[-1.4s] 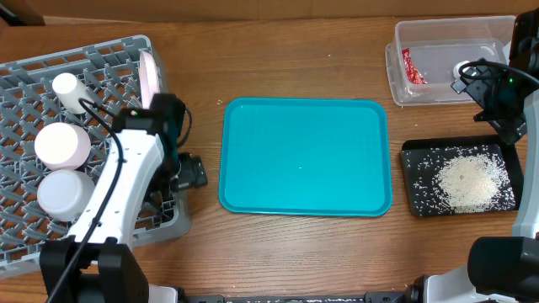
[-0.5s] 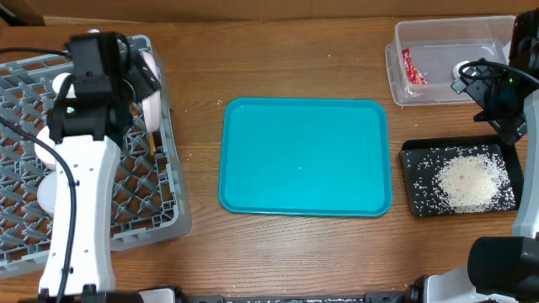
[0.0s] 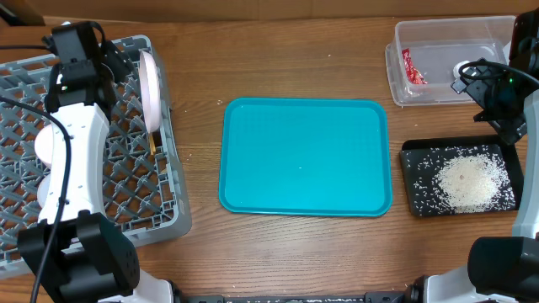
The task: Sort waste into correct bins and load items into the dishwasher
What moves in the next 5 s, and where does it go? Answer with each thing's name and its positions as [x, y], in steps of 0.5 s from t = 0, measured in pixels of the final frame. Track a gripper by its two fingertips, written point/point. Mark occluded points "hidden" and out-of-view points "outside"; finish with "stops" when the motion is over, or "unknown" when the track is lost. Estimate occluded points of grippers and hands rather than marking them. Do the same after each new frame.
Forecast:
robot's left gripper: [88, 77]/[112, 55] [107, 60]/[118, 50] [118, 62]/[119, 61] [122, 74]/[122, 74] [94, 83]/[104, 74] [155, 143]/[169, 133] [159, 212]/[198, 202] [151, 230]/[194, 216] [161, 192]/[204, 197] [175, 177]/[216, 192] [174, 174]/[216, 189]

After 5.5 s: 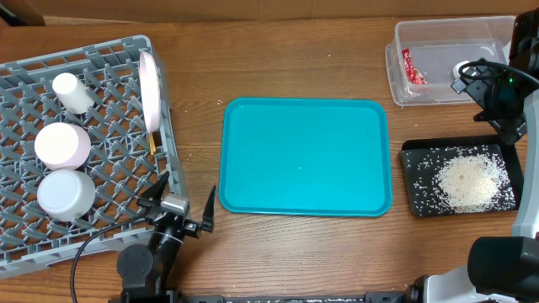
robot's left gripper: [169, 174]/[213, 187] [169, 174]/[213, 187] [169, 174]/[213, 187] [166, 174]/[210, 186] [136, 181]/[182, 178] stops
robot's right gripper: [462, 93]/[499, 127] [462, 93]/[499, 127] [461, 93]/[499, 127] [461, 93]/[499, 127] [460, 90]/[499, 125] [517, 117]/outside outside [468, 175]/[505, 197] [425, 189]/[459, 201] [413, 172]/[447, 181] [390, 168]/[429, 166]

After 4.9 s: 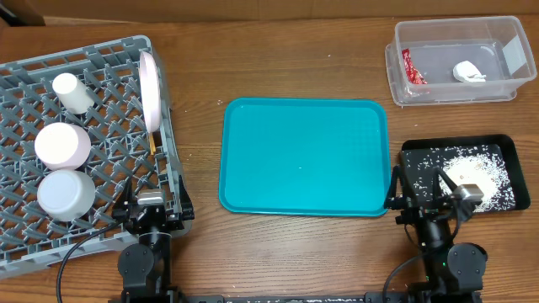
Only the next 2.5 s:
robot's right gripper: [395, 167]/[433, 167] [382, 174]/[424, 168] [387, 171]/[429, 169] stops

